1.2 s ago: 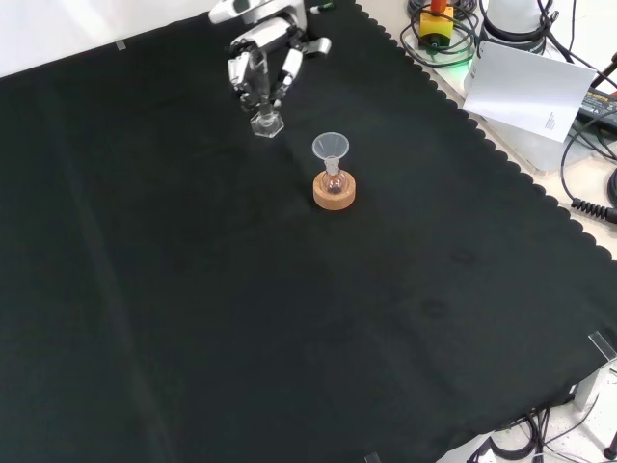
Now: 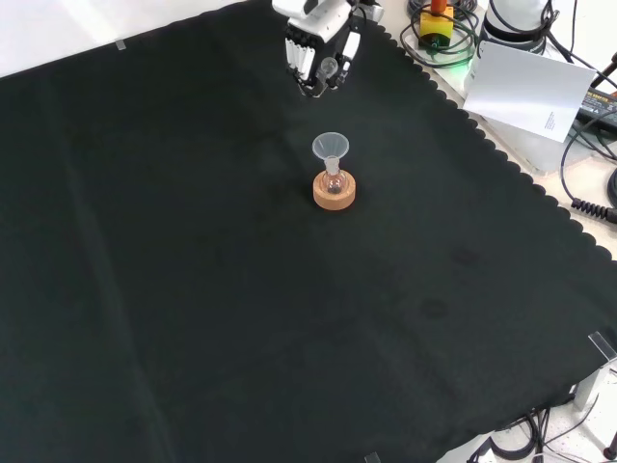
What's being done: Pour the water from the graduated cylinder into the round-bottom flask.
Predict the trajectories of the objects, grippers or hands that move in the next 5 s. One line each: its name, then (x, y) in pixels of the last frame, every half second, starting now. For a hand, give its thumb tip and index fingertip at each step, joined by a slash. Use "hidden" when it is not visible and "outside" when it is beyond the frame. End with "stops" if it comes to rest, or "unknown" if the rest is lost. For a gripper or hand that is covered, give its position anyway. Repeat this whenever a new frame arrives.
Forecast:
clear graduated cylinder: (321, 73) (323, 79) (323, 87) (323, 86) (323, 88) (324, 91) stops
white five-fingered robot hand: (334, 84)/(314, 85) (339, 88)/(317, 91) (338, 94)/(316, 99) (337, 93)/(316, 98) (337, 94)/(316, 100) stops

